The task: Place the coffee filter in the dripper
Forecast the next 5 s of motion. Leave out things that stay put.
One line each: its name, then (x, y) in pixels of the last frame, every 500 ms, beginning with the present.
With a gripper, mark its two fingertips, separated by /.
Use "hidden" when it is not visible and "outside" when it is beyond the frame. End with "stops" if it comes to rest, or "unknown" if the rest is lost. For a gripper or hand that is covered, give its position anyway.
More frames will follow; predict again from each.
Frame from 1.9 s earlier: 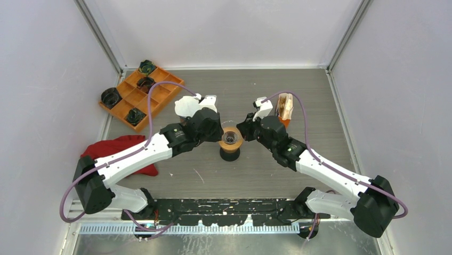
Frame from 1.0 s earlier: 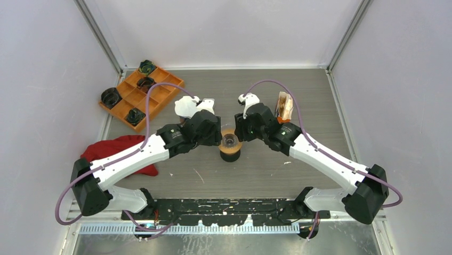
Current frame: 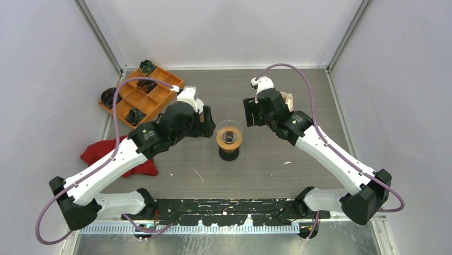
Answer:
white paper coffee filter: (287, 109) (287, 109) (287, 109) (287, 109) (287, 109) (288, 107) (286, 100) (273, 104) (257, 111) (239, 122) (230, 127)
robot's left gripper: (195, 123)/(214, 124) (177, 115)/(200, 120) (168, 117)/(191, 123) (164, 116)/(187, 121) (165, 115)/(188, 120) (169, 116)/(190, 121) (176, 118)/(196, 124) (189, 116)/(207, 123) (203, 112)/(218, 123) (207, 111)/(219, 126) (213, 112)/(218, 128)
robot's right gripper: (248, 116)/(263, 111) (276, 103)/(292, 102) (287, 98)/(296, 99) (289, 101)/(292, 101) (289, 100)/(290, 100) (294, 94)/(294, 94) (291, 90)/(291, 90) (278, 95)/(279, 95) (263, 103)/(263, 103) (241, 117)/(241, 116) (230, 120)/(230, 120)

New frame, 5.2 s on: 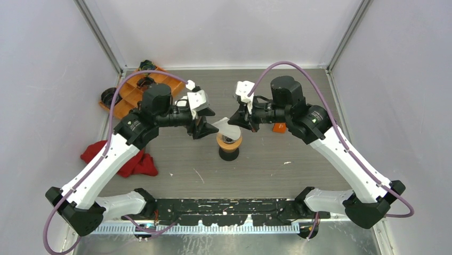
white paper coffee filter: (228, 127) (228, 128) (225, 130) (221, 133) (220, 135) (221, 135) (222, 136) (224, 138) (225, 138) (225, 135) (227, 131)
robot's left gripper: (215, 115)/(219, 129) (219, 126)/(219, 129) (215, 132)/(216, 132) (210, 134)/(210, 134) (211, 135)/(211, 135) (211, 135)/(211, 135) (212, 136)/(212, 137) (215, 139)/(215, 139) (216, 140)/(216, 140) (215, 134)/(215, 142) (212, 117)/(218, 135)
robot's right gripper: (228, 121)/(228, 121) (227, 122)/(227, 122) (227, 126)/(227, 119) (232, 124)/(234, 114) (230, 131)/(231, 120) (228, 134)/(229, 123) (228, 135)/(228, 125) (225, 138)/(225, 130) (223, 138)/(223, 136) (224, 136)/(224, 136) (228, 131)/(228, 131)

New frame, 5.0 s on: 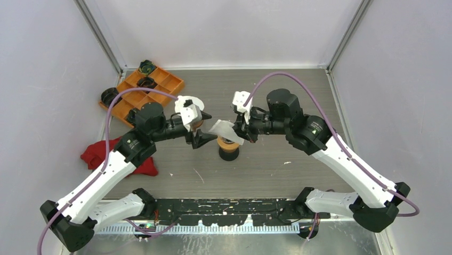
robot's left gripper: (212, 118)/(218, 136) (210, 118)/(221, 135) (205, 121)/(219, 131) (209, 124)/(222, 129) (215, 127)/(230, 131) (209, 123)/(225, 126) (198, 122)/(214, 125) (200, 124)/(216, 127) (205, 127)/(209, 128) stops
robot's right gripper: (228, 131)/(228, 131) (228, 130)/(228, 130) (230, 127)/(231, 126) (234, 122)/(234, 122) (236, 122)/(236, 122) (235, 123)/(235, 123) (232, 124)/(232, 124) (230, 125)/(230, 125) (232, 124)/(232, 124) (233, 124)/(234, 123) (237, 123)/(238, 122)

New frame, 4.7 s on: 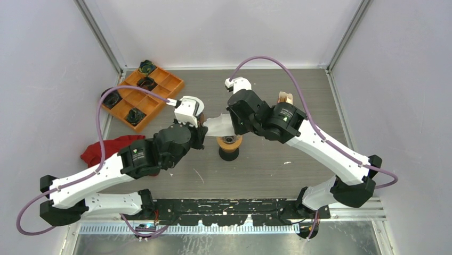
white paper coffee filter: (220, 126) (223, 125) (226, 126) (229, 125) (230, 128) stops
robot's left gripper: (207, 127)/(207, 127) (209, 126)/(210, 126) (215, 128)/(215, 128) (217, 126)/(217, 127) (218, 130)/(220, 131) (213, 130)/(222, 133) (210, 130)/(221, 133) (210, 132)/(221, 135) (209, 131)/(222, 135) (206, 128)/(223, 133) (209, 125)/(226, 130)
robot's right gripper: (234, 123)/(236, 122) (237, 124)/(240, 123) (236, 124)/(240, 122) (240, 124)/(243, 123) (240, 125)/(243, 124) (239, 126)/(243, 124) (239, 128)/(245, 126) stops

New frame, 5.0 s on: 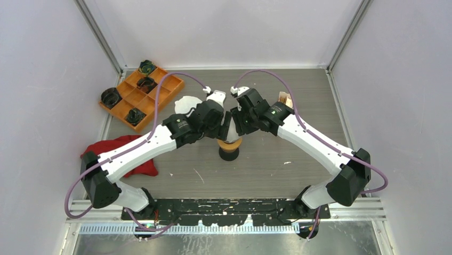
robot's left gripper: (209, 125)/(226, 130) (208, 125)/(225, 130) (208, 126)/(225, 131) (207, 124)/(225, 129) (207, 122)/(226, 127) (208, 124)/(227, 128) (208, 124)/(227, 129) (208, 123)/(227, 128) (198, 116)/(219, 120) (154, 120)/(178, 120) (125, 142)/(148, 139)
robot's right gripper: (237, 131)/(246, 127) (236, 132)/(245, 128) (237, 130)/(246, 126) (237, 129)/(247, 125) (236, 129)/(247, 125) (234, 136)/(245, 131) (234, 136)/(245, 131) (236, 131)/(249, 126) (244, 115)/(262, 111) (278, 112)/(303, 113) (299, 124)/(324, 127)

